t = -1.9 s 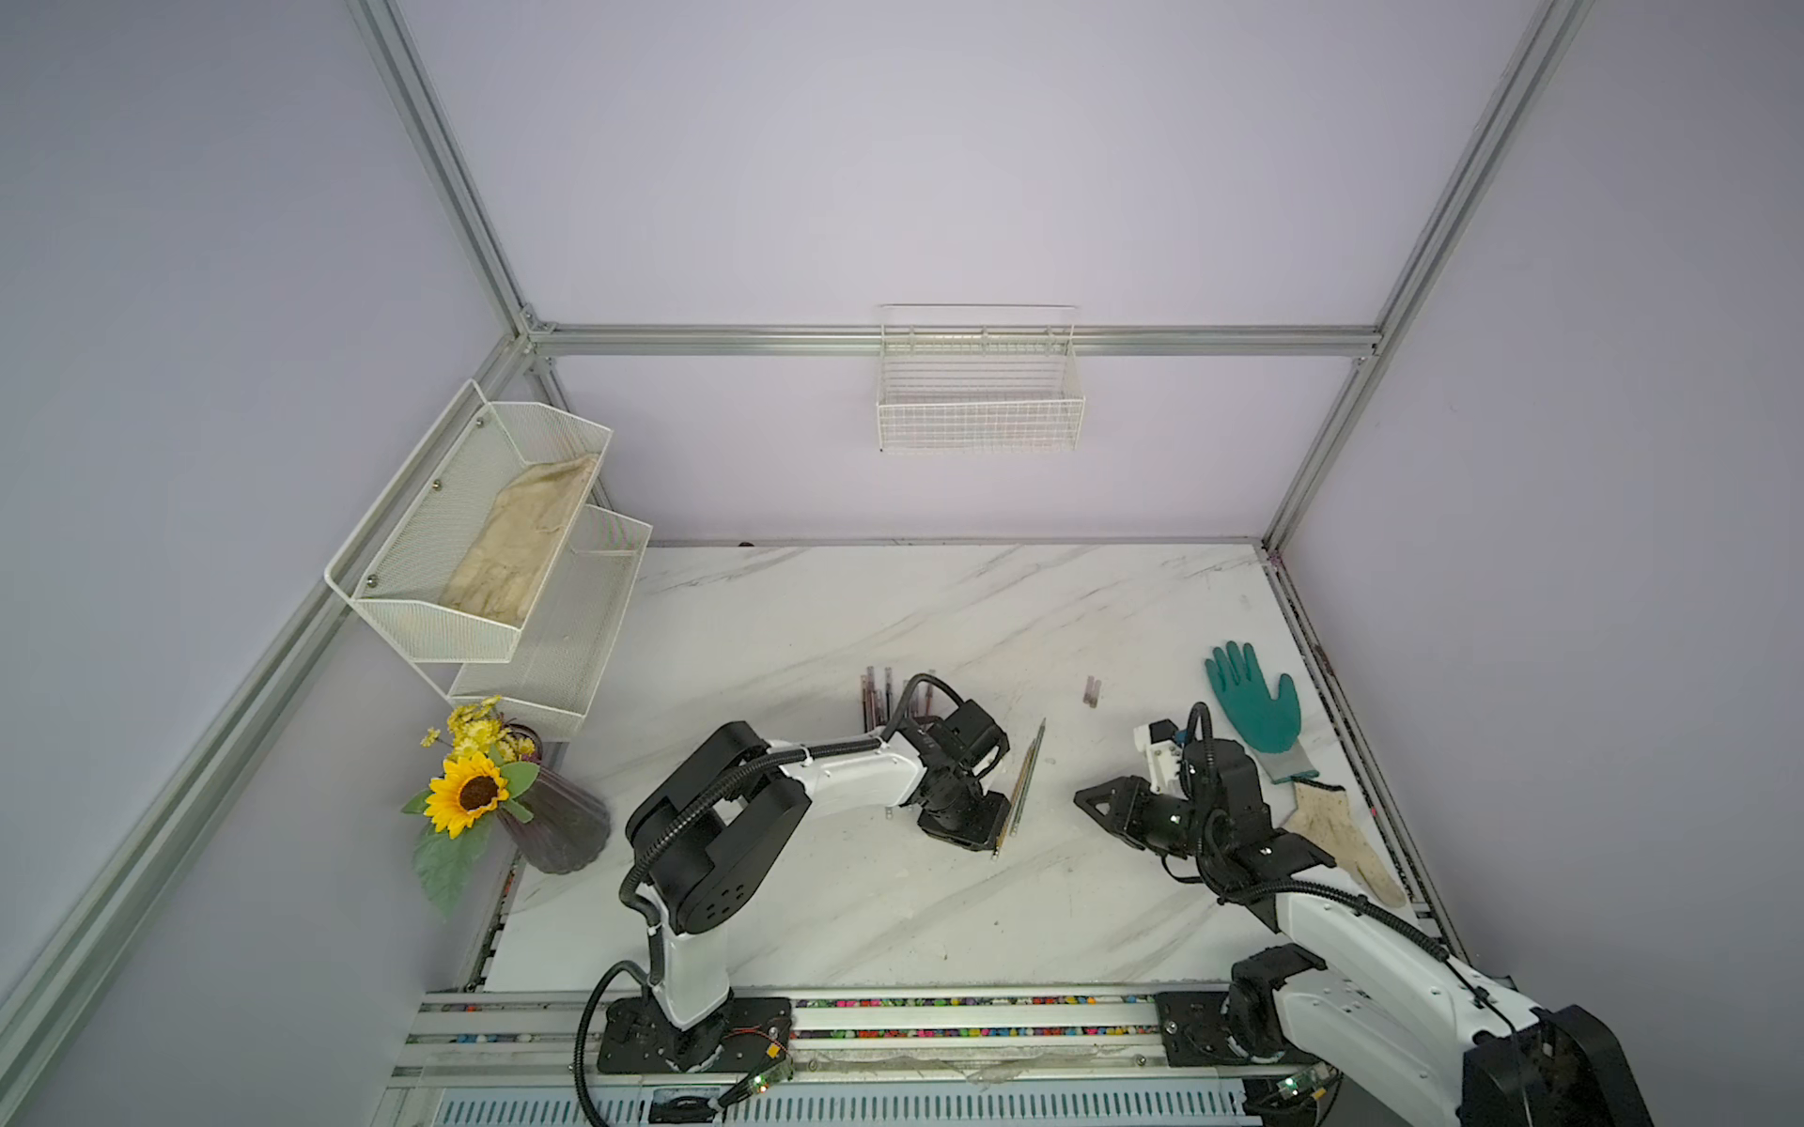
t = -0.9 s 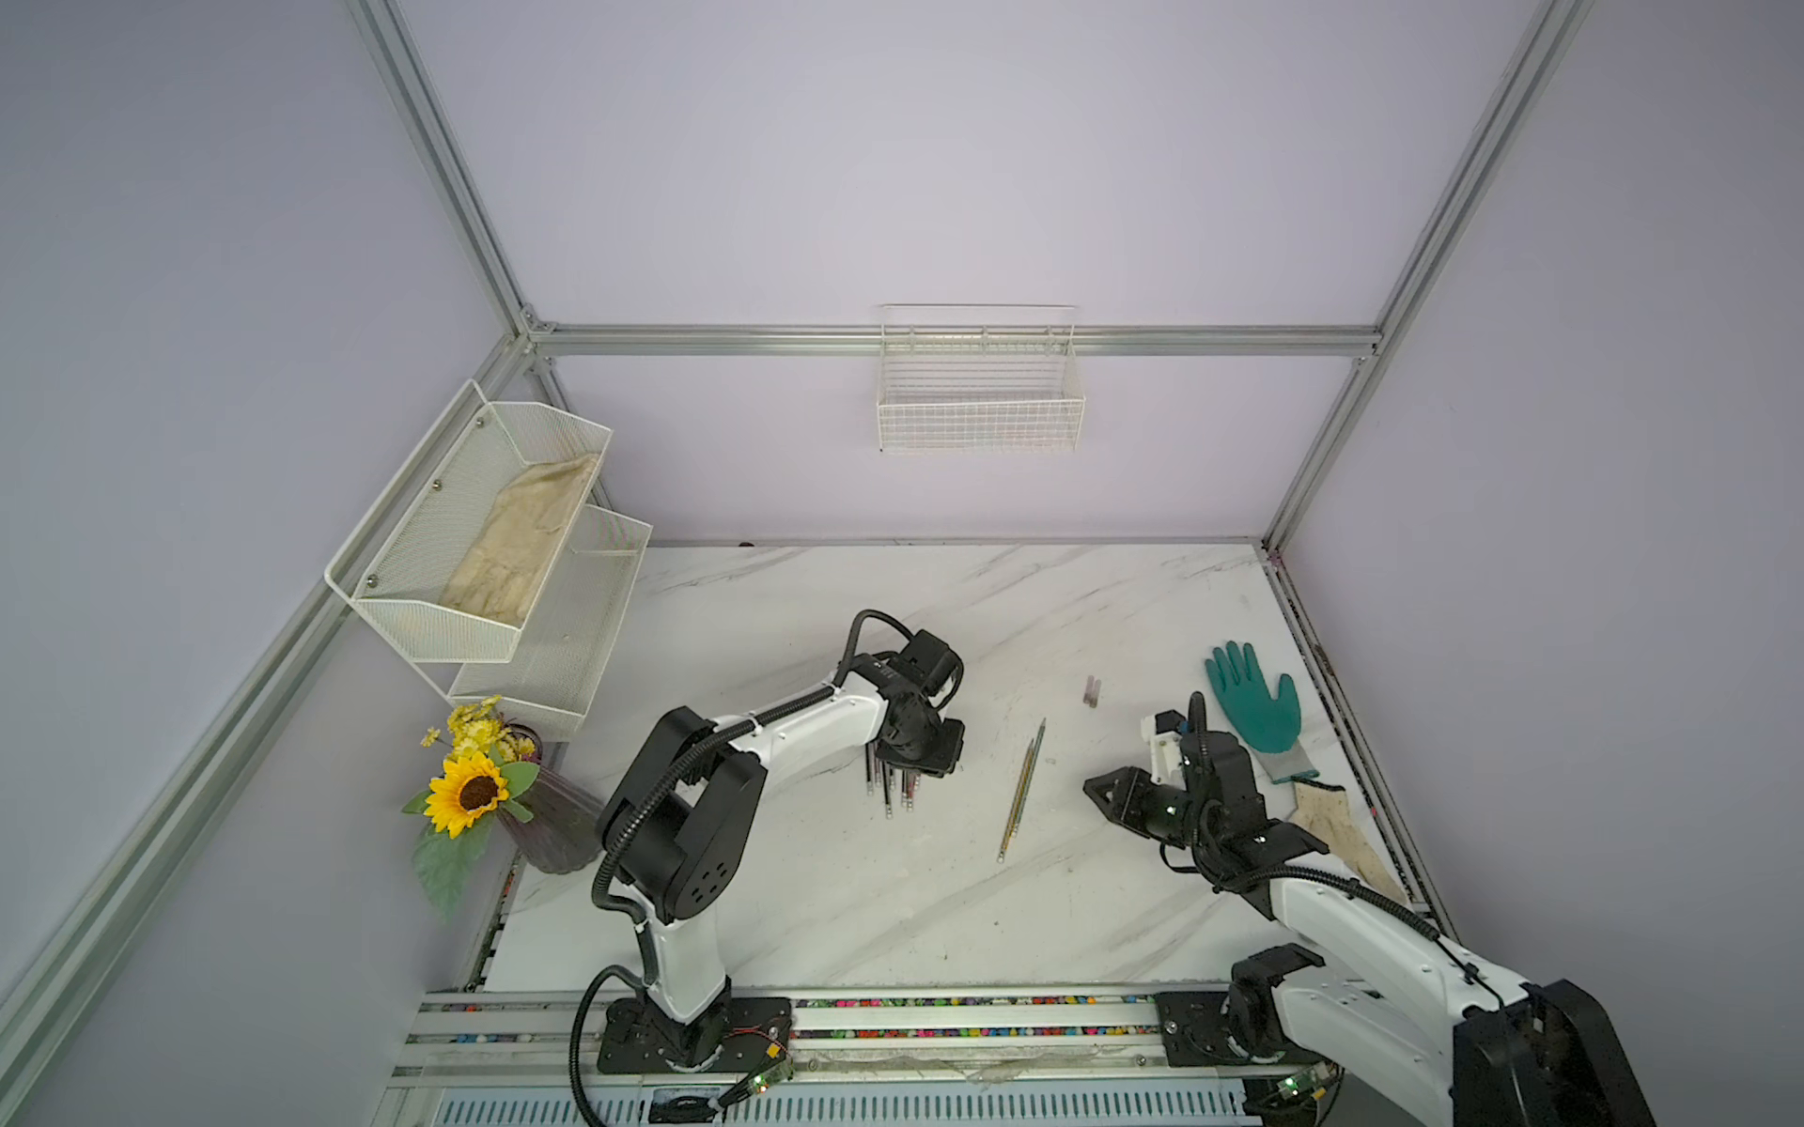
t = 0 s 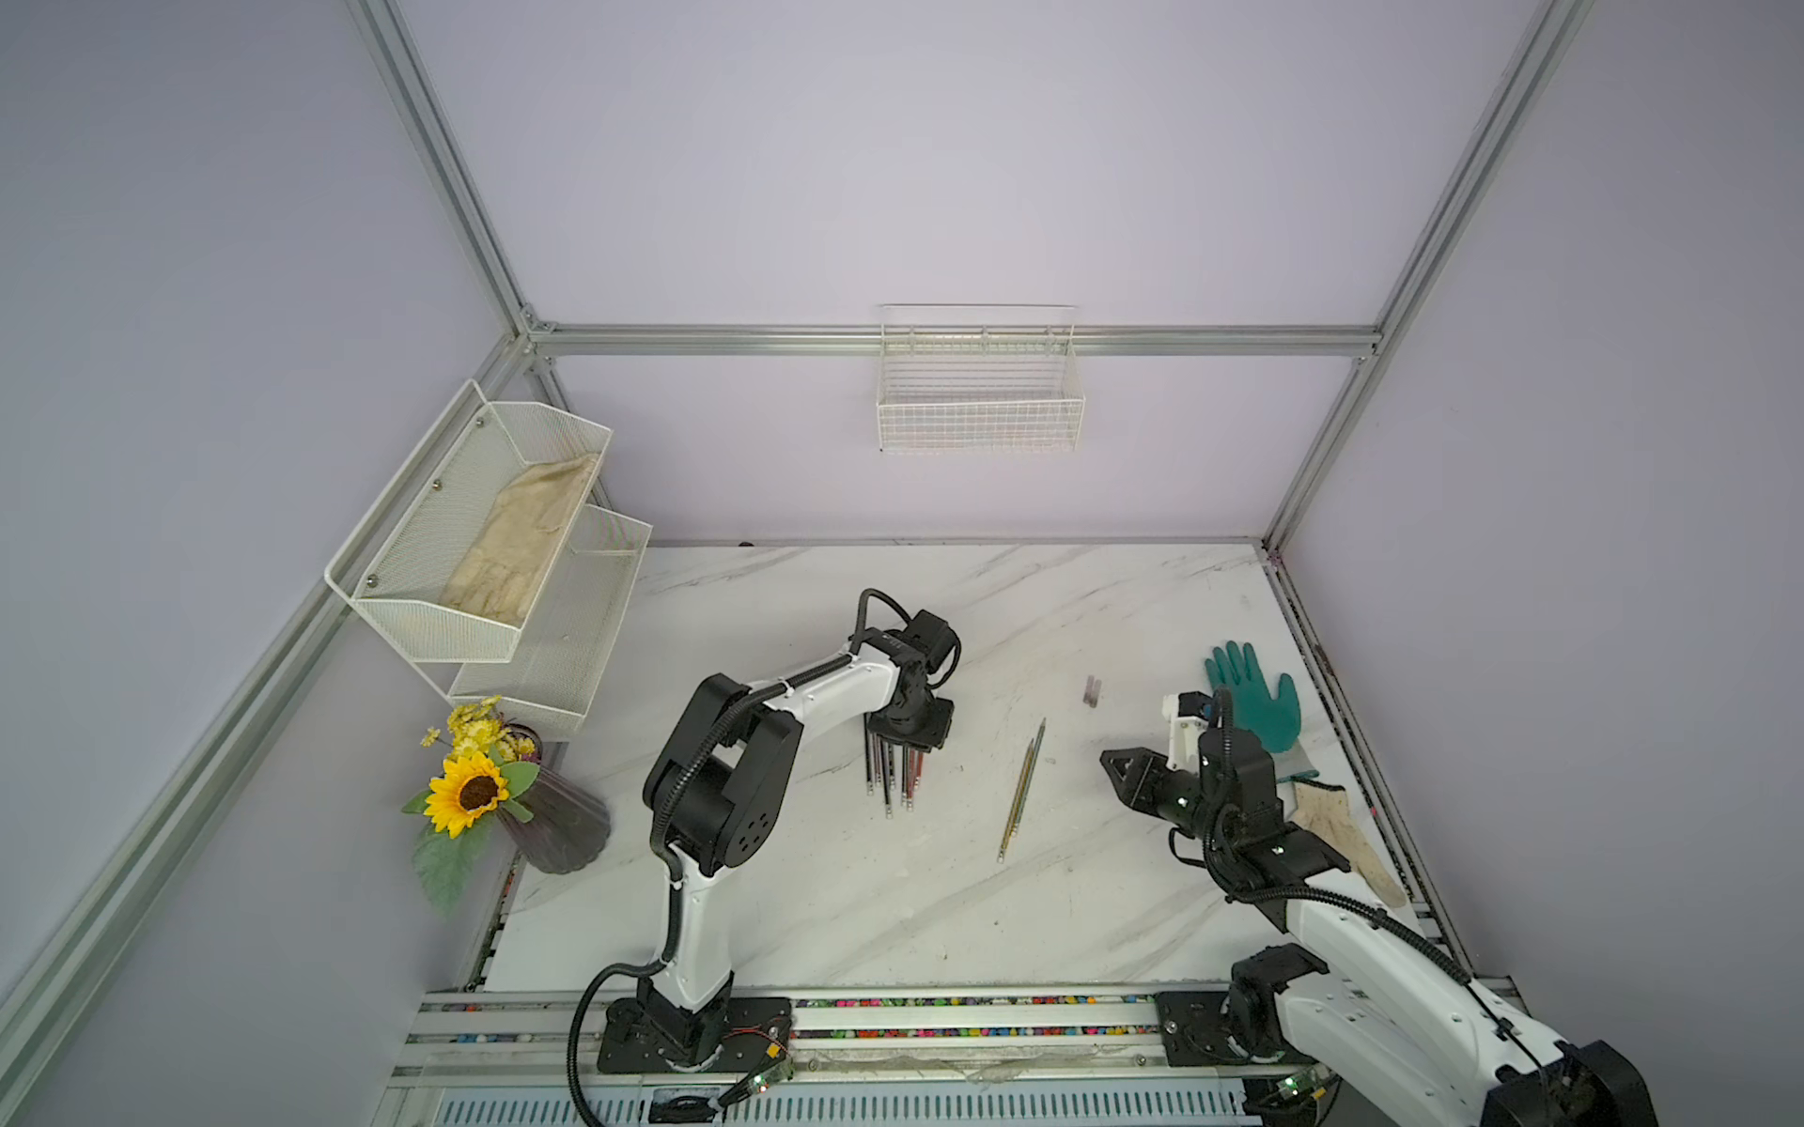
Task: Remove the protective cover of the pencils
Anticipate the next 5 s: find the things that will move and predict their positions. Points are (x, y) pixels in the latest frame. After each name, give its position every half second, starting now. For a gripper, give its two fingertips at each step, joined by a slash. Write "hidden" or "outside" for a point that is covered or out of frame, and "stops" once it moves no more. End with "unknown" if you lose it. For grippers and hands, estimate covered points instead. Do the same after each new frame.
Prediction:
orange-brown pencil: (922, 741) (928, 741) (941, 743) (957, 748) (964, 749) (966, 751) (973, 746) (996, 750) (1019, 760) (1033, 765) (1034, 764)
translucent pencil cap: hidden hidden hidden hidden hidden hidden hidden (1032, 699) (1050, 708) (1067, 715) (1068, 712)
robot's left gripper: (919, 741)/(931, 744) (923, 742)/(935, 745) (934, 747)/(939, 748) (959, 765)/(965, 766) (958, 768)/(970, 772) (960, 777)/(963, 779) (963, 777)/(964, 778) (985, 775)/(985, 775) (1015, 787)/(1016, 788) (1026, 796)/(1027, 796) (1020, 793)/(1031, 801)
robot's right gripper: (1102, 756)/(1115, 760) (1104, 753)/(1116, 757) (1104, 753)/(1116, 757) (1104, 753)/(1116, 757) (1104, 753)/(1116, 757) (1104, 751)/(1117, 755) (1095, 756)/(1107, 760) (1052, 761)/(1060, 765) (1032, 746)/(1040, 751) (1034, 737)/(1037, 739) (1037, 730)/(1038, 732)

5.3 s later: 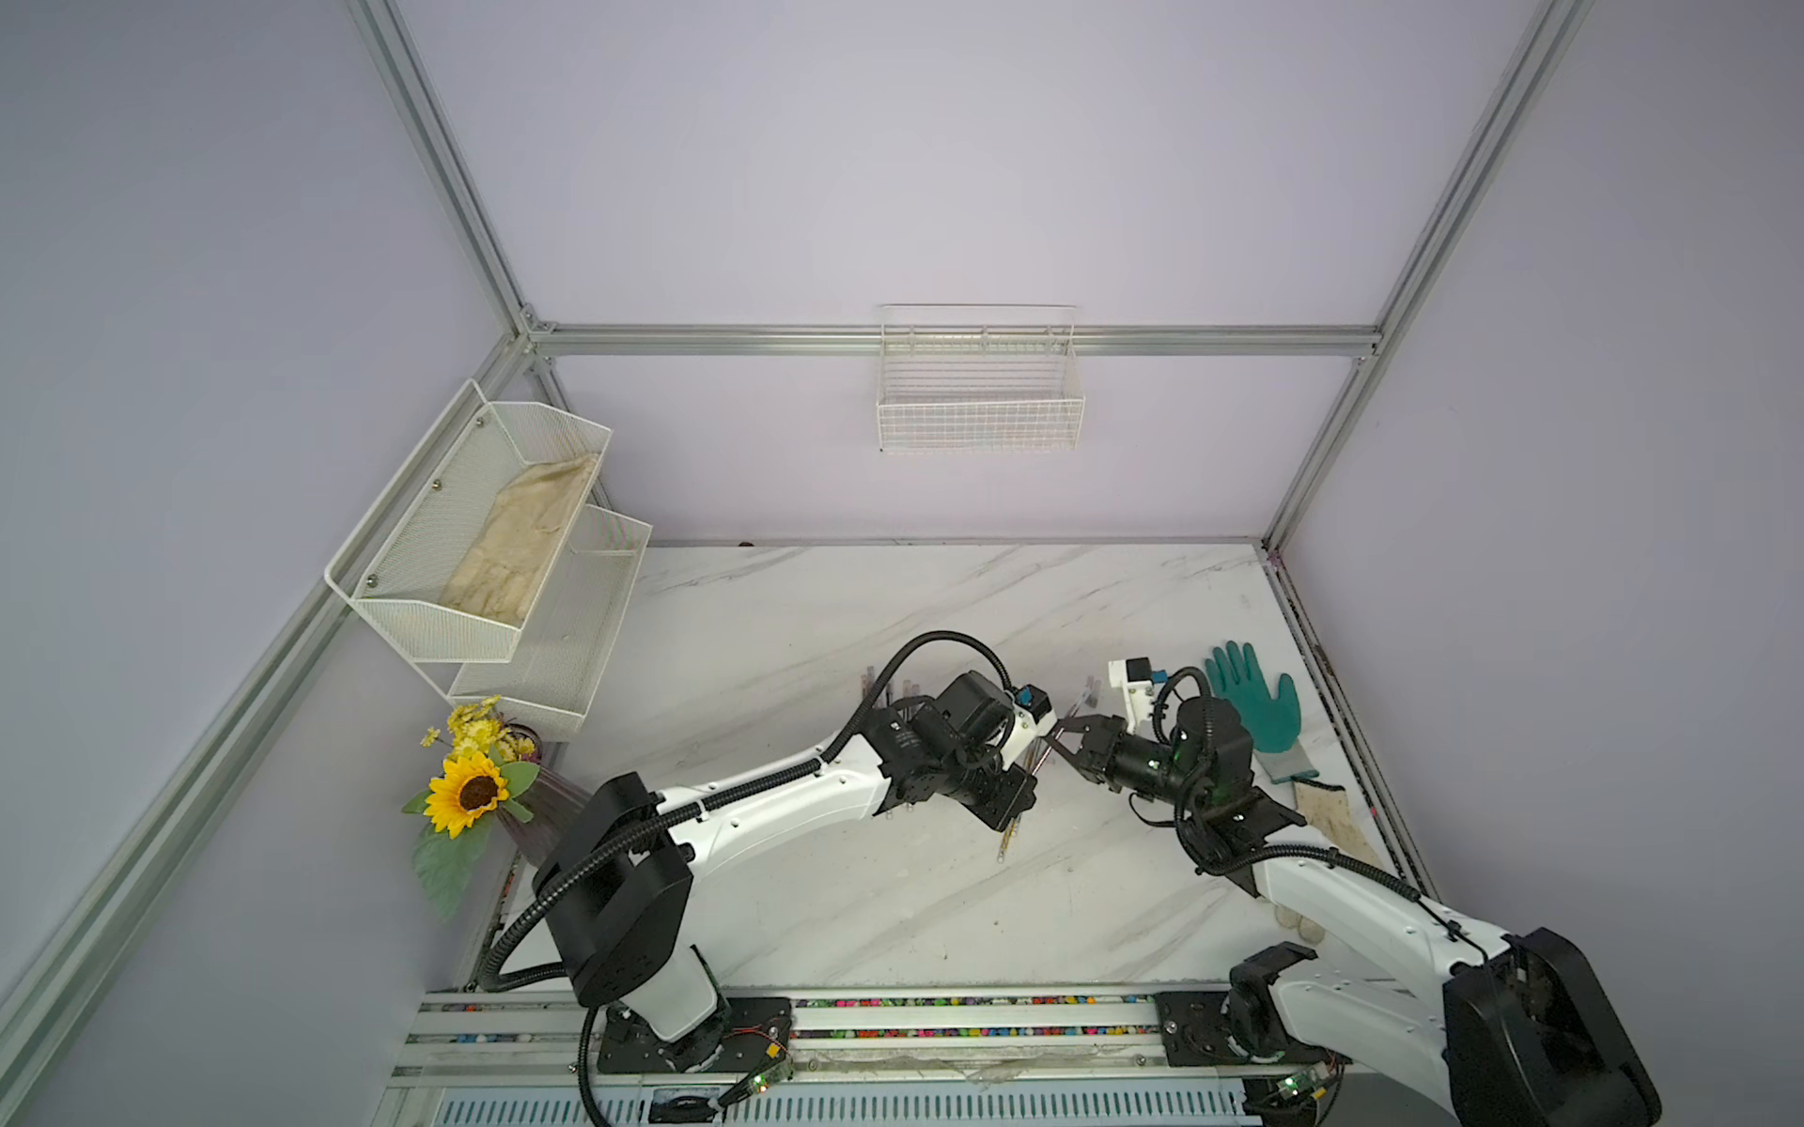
robot's right gripper: (1037, 728)/(1039, 730) (1040, 732)/(1050, 742) (1052, 725)/(1064, 734) (1070, 707)/(1080, 715) (1068, 710)/(1077, 718) (1065, 709)/(1072, 715) (1068, 704)/(1073, 710) (1063, 711)/(1070, 718) (1061, 713)/(1064, 716) (1081, 703)/(1083, 707) (1094, 673)/(1097, 676)

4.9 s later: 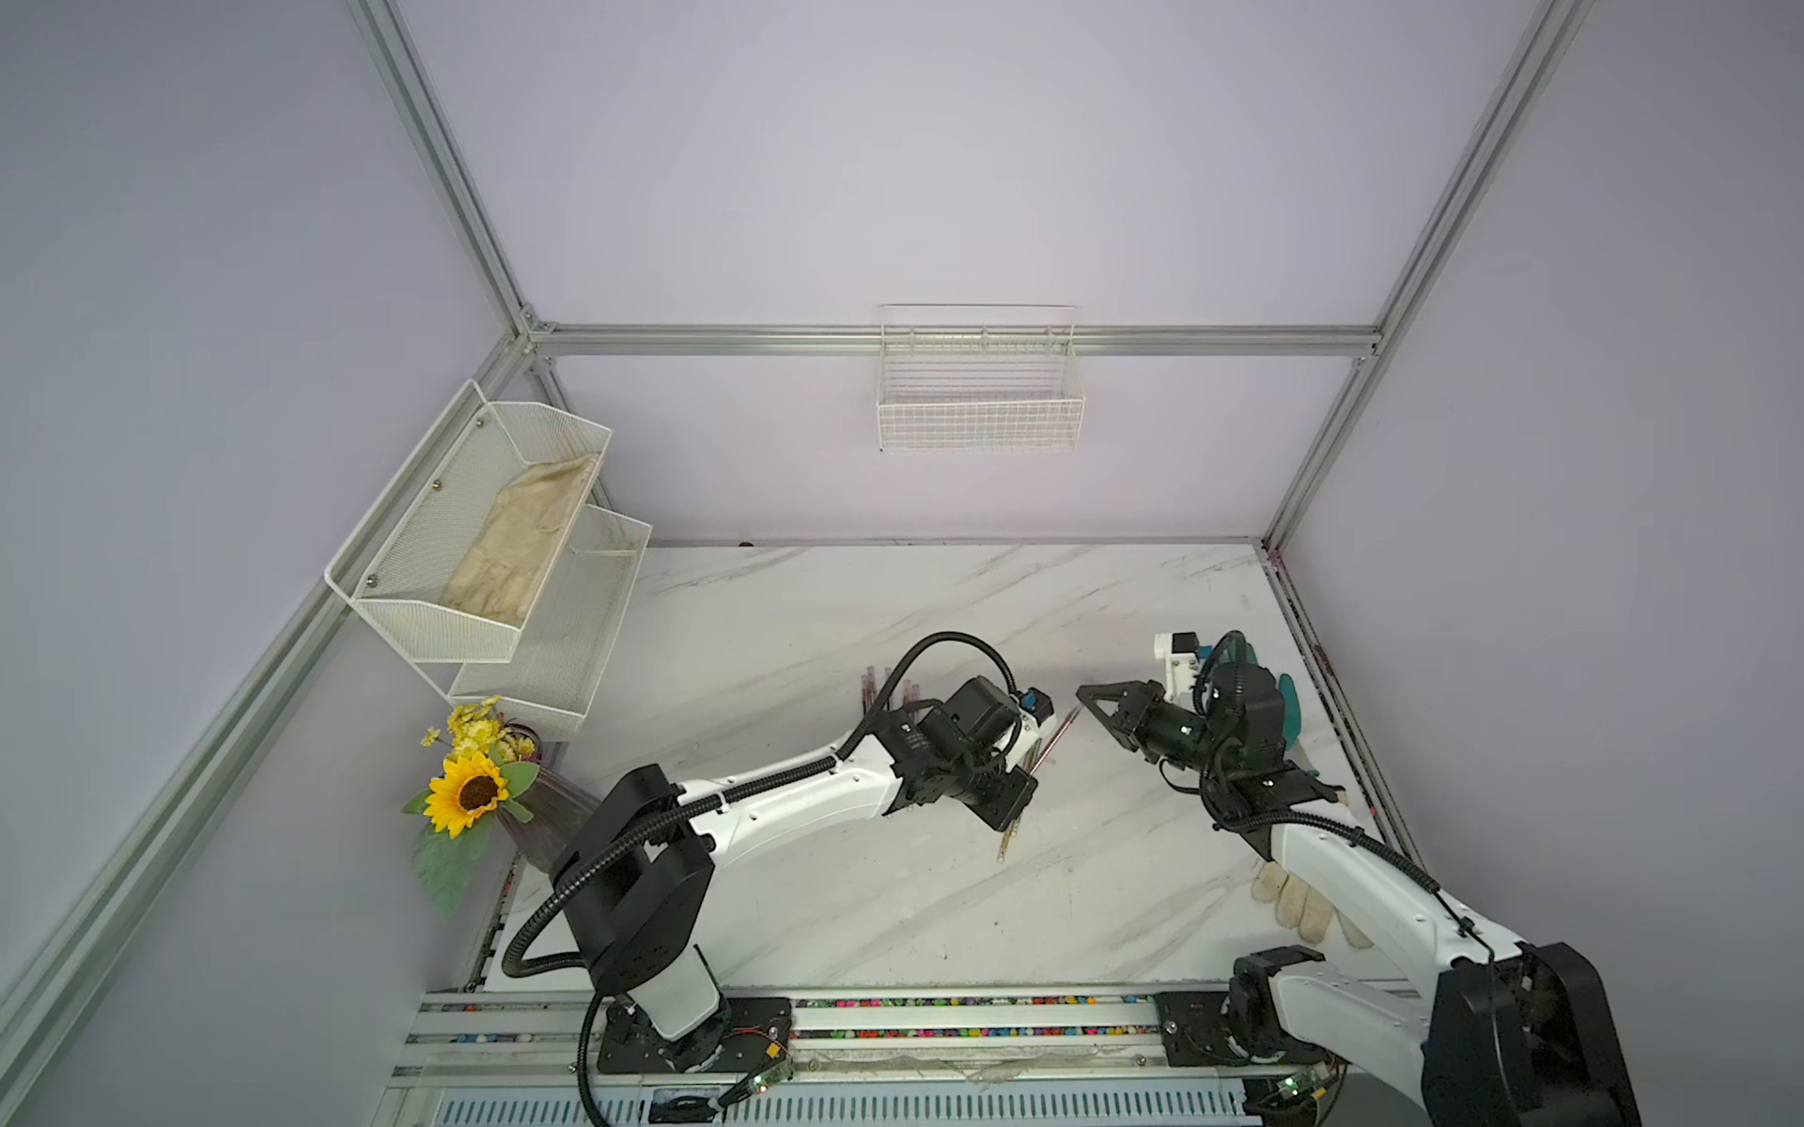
orange-brown pencil: (1040, 761) (1029, 769) (987, 772) (982, 774) (984, 772) (992, 771) (999, 769) stops
translucent pencil cap: (1080, 702) (1116, 682) (1122, 716) (1112, 711) (1106, 703) stops
robot's left gripper: (1025, 801)/(1026, 802) (1010, 811)/(1011, 812) (978, 810)/(979, 810) (972, 813)/(974, 814) (977, 810)/(978, 811) (982, 810)/(983, 811) (1004, 801)/(1006, 801) (995, 809)/(1012, 810) (963, 789)/(978, 790) (903, 780)/(916, 782) (914, 762)/(926, 764)
robot's right gripper: (1083, 690)/(1086, 694) (1119, 666)/(1124, 670) (1126, 699)/(1131, 703) (1113, 696)/(1118, 700) (1108, 688)/(1114, 694) (1108, 685)/(1118, 694) (1135, 702)/(1145, 710) (1137, 718)/(1148, 725) stops

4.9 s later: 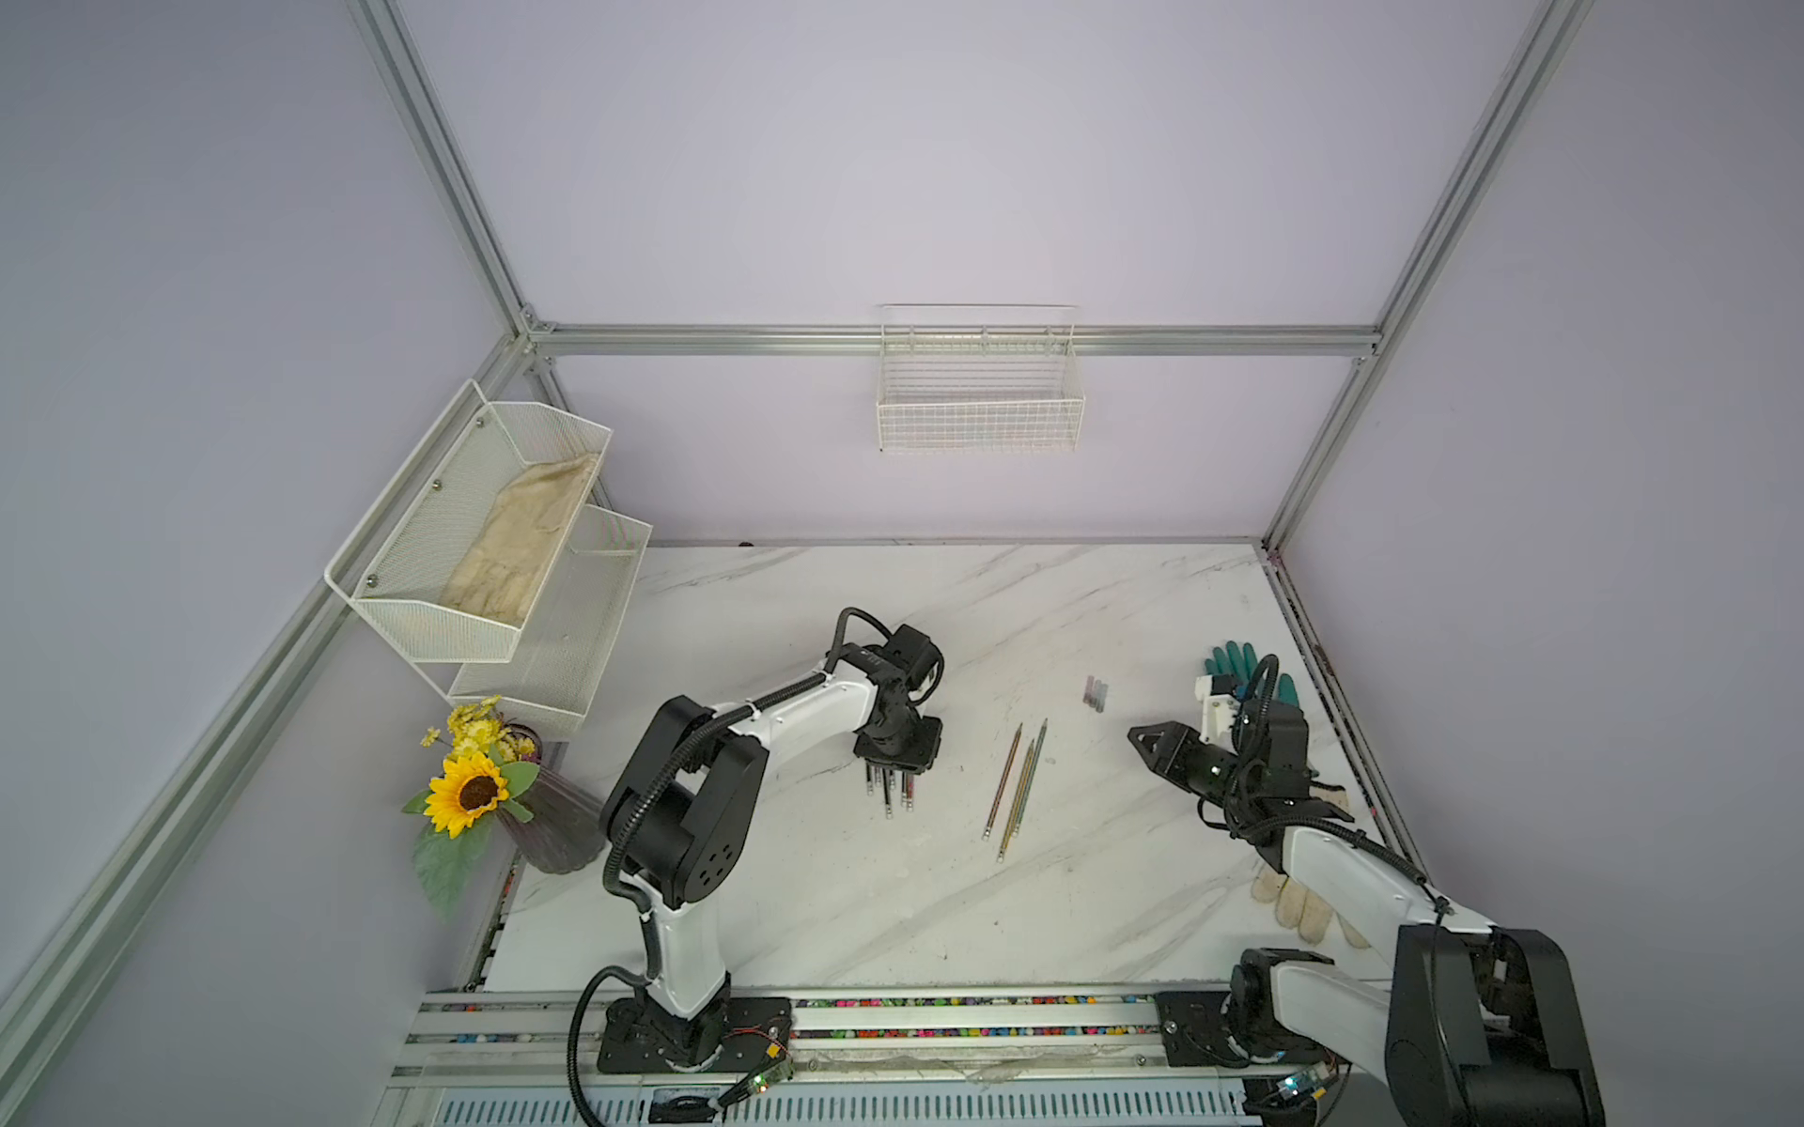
red pencil: (908, 744) (910, 744) (922, 744) (933, 744) (933, 744) (933, 744) (933, 744) (947, 747) (1009, 716) stops
translucent pencil cap: hidden hidden hidden (947, 690) (947, 690) hidden hidden hidden (1034, 654) stops
robot's left gripper: (912, 766)/(925, 768) (911, 772)/(922, 774) (920, 775)/(921, 775) (946, 753)/(946, 753) (933, 750)/(947, 752) (925, 768)/(938, 770) (930, 766)/(934, 768) (946, 768)/(948, 768) (1003, 735)/(1006, 736) stops
robot's right gripper: (1131, 732)/(1144, 740) (1133, 726)/(1146, 734) (1133, 727)/(1146, 735) (1094, 734)/(1105, 740) (1064, 730)/(1077, 734) (1076, 736)/(1091, 741) (1078, 739)/(1093, 744) (1068, 738)/(1082, 742) (1028, 709)/(1038, 715) (1016, 694)/(1025, 701) (1012, 690)/(1014, 692)

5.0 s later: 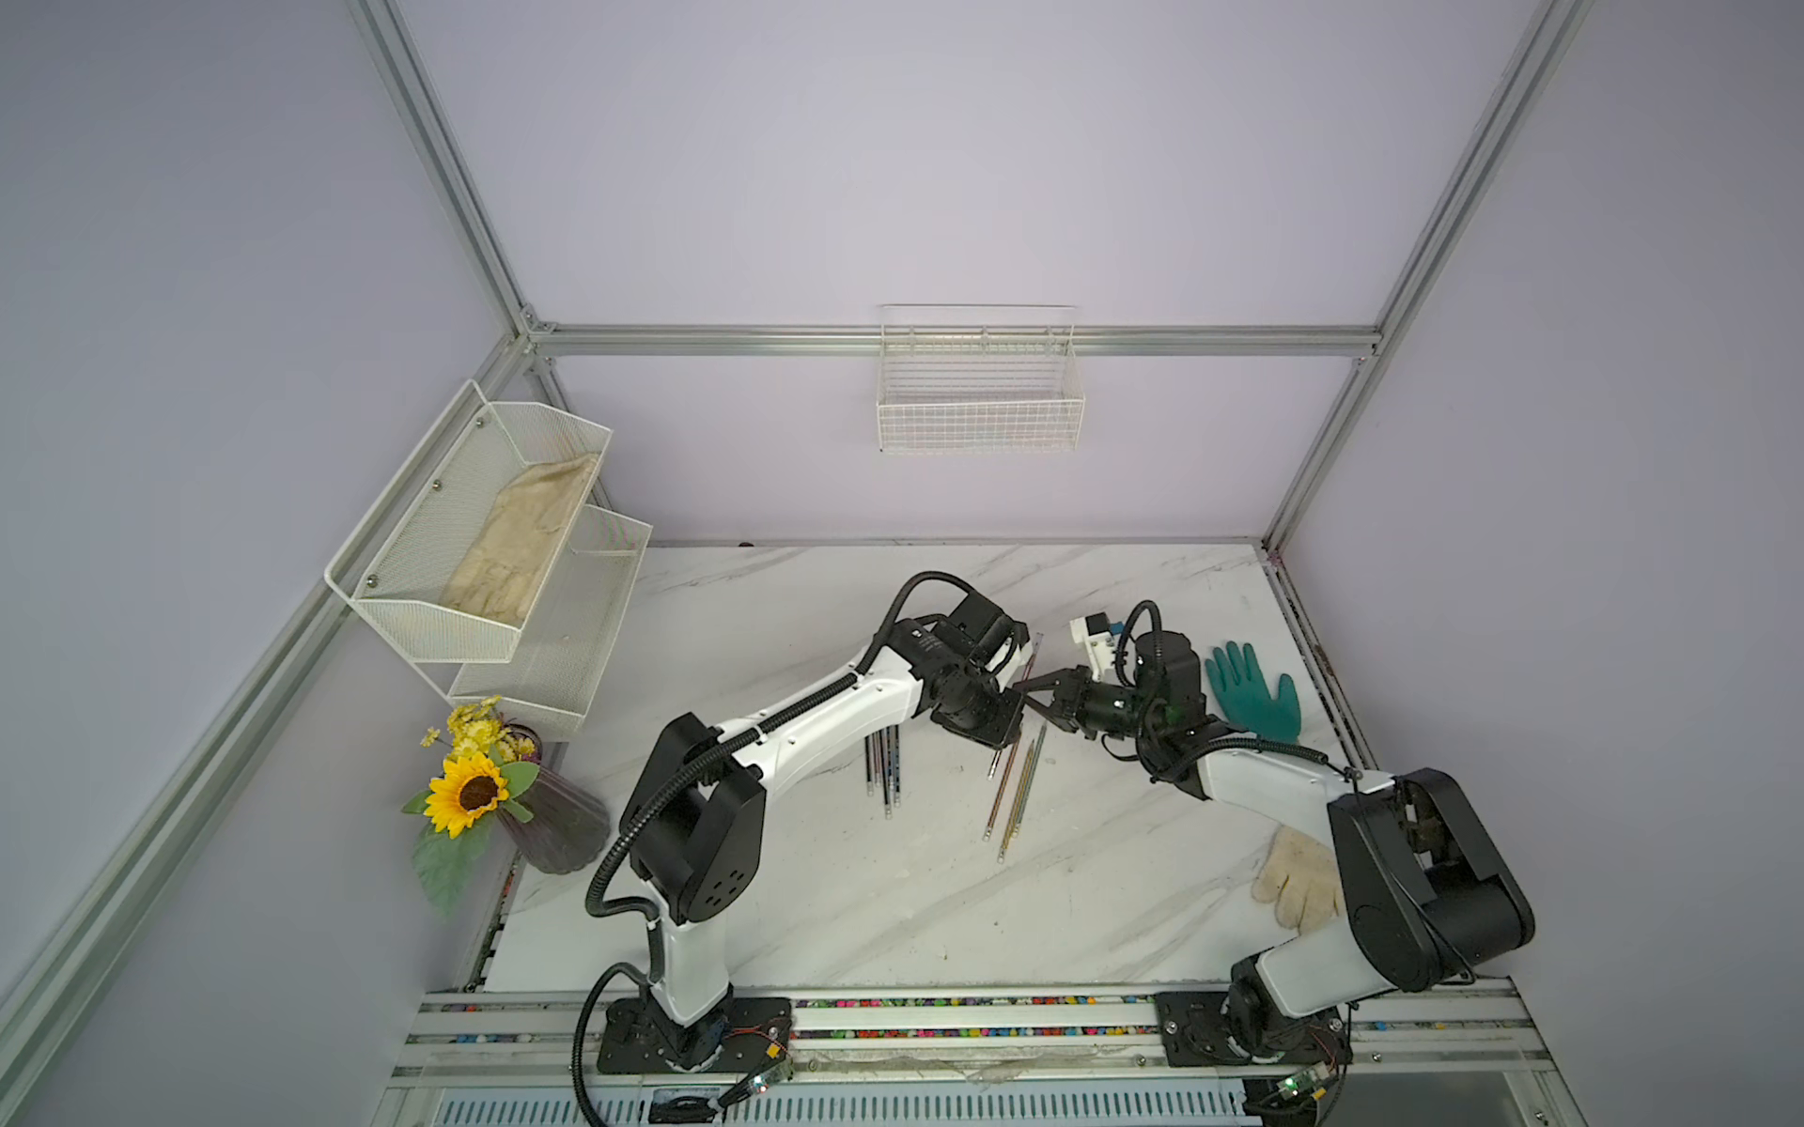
red pencil: (1012, 713) (1010, 713) (1008, 713) (1006, 713) (1009, 716) (1012, 718) (1021, 718) (1025, 721) (1014, 729) (992, 740) (979, 748)
translucent pencil cap: (1034, 648) (1035, 651) (1036, 654) (1037, 656) (1037, 659) (1043, 662) (1053, 662) (1076, 642) (1103, 633) (1111, 688) (1115, 718)
robot's left gripper: (1005, 732)/(1018, 736) (1010, 733)/(1011, 734) (989, 716)/(990, 717) (1005, 737)/(1007, 737) (1010, 741)/(1012, 742) (1014, 745)/(1015, 746) (1023, 744)/(1024, 744) (1029, 739)/(1030, 740) (1019, 750)/(1020, 751) (980, 764)/(981, 764) (974, 780)/(975, 781)
robot's right gripper: (1012, 690)/(1014, 692) (1010, 684)/(1011, 687) (1014, 690)/(1022, 700) (1040, 662)/(1049, 672) (1038, 653)/(1045, 662) (1041, 650)/(1045, 655) (1055, 648)/(1057, 651) (1065, 643)/(1067, 647) (1108, 592)/(1111, 597) (1120, 692)/(1125, 697) (1120, 712)/(1125, 717)

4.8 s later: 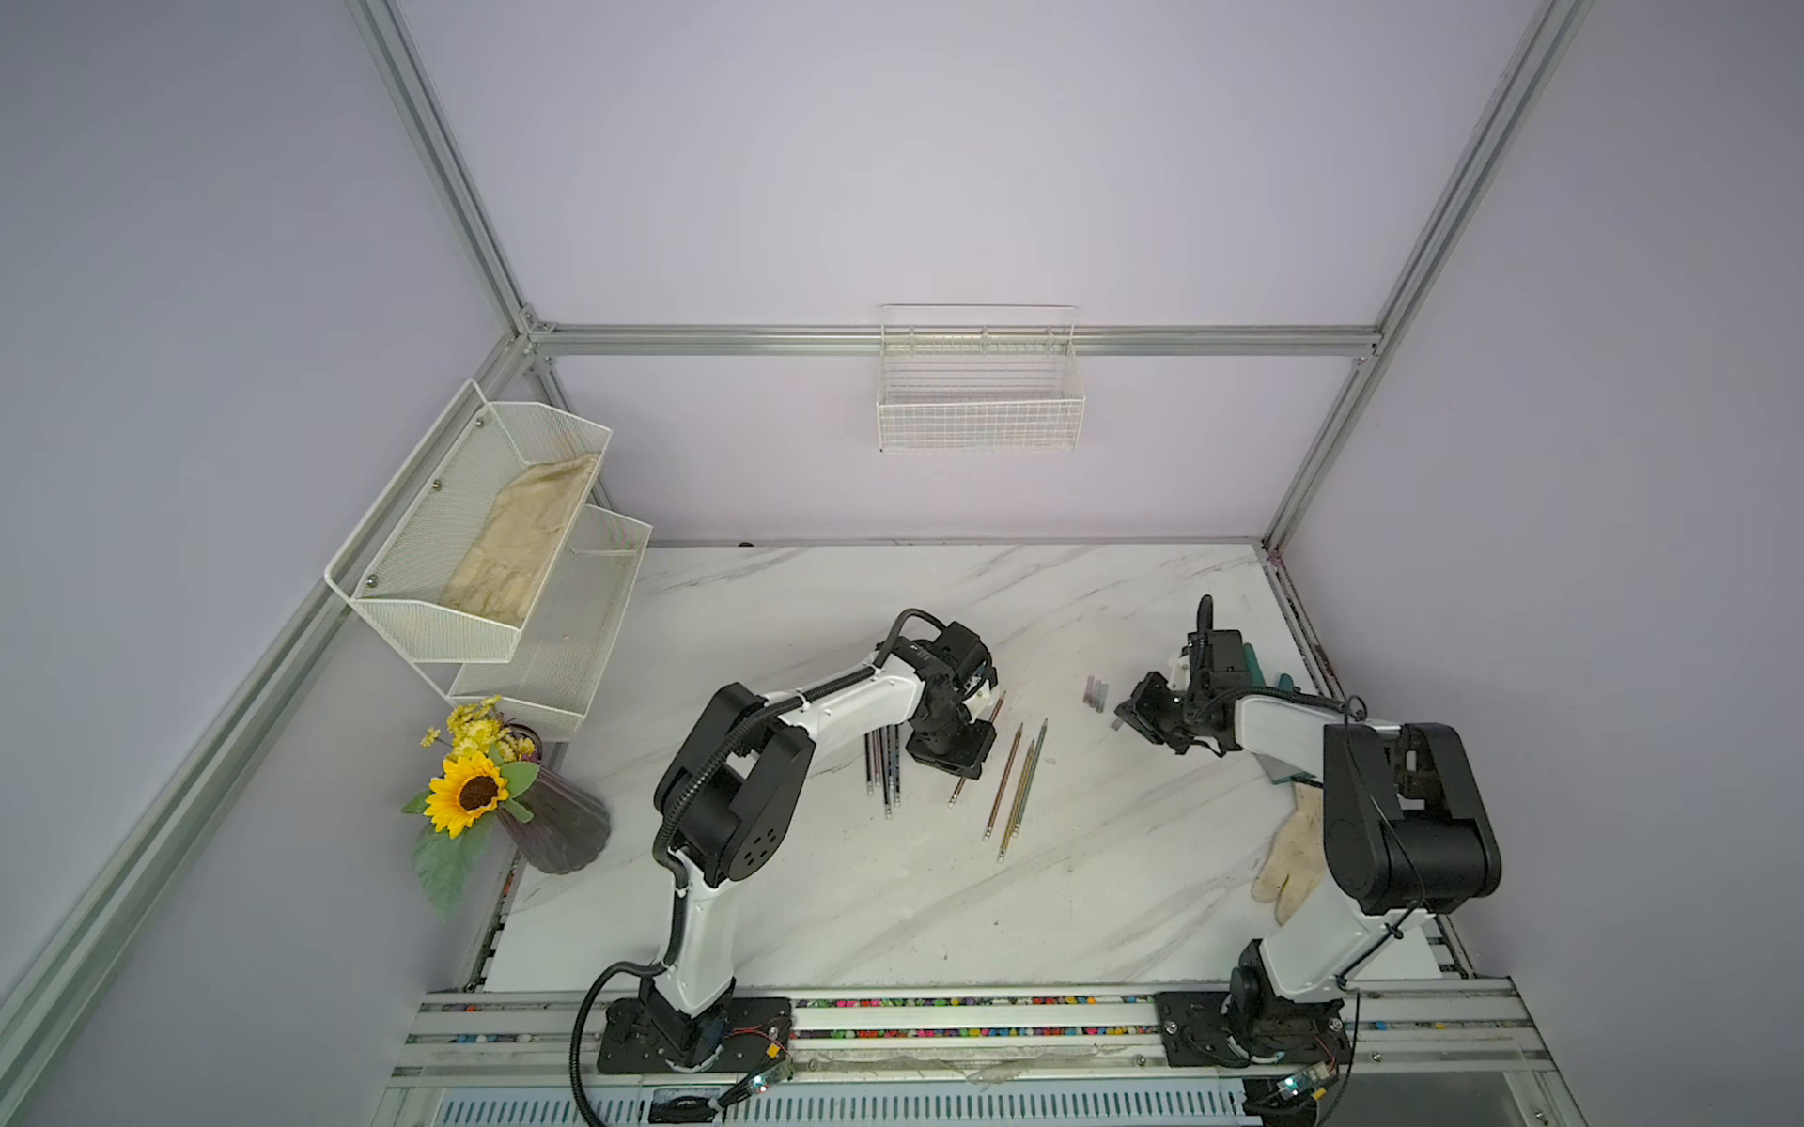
red pencil: (978, 747) (979, 751) (981, 755) (997, 774) stops
dark blue pencil: (894, 741) (894, 741) (894, 741) (894, 741) (894, 741) (894, 741) (894, 741) (904, 741) (925, 741) (948, 742) (960, 744)
robot's left gripper: (976, 774)/(977, 775) (974, 783)/(976, 784) (978, 784)/(979, 785) (978, 789)/(988, 791) (975, 783)/(988, 785) (901, 735)/(913, 735) (893, 745)/(906, 745) (894, 751)/(907, 751) (907, 753)/(918, 753) (927, 762)/(939, 763) (955, 766)/(970, 769)
robot's right gripper: (1119, 709)/(1124, 714) (1116, 702)/(1121, 707) (1111, 696)/(1121, 706) (1119, 679)/(1129, 690) (1128, 668)/(1138, 678) (1135, 691)/(1146, 700) (1138, 716)/(1151, 723) stops

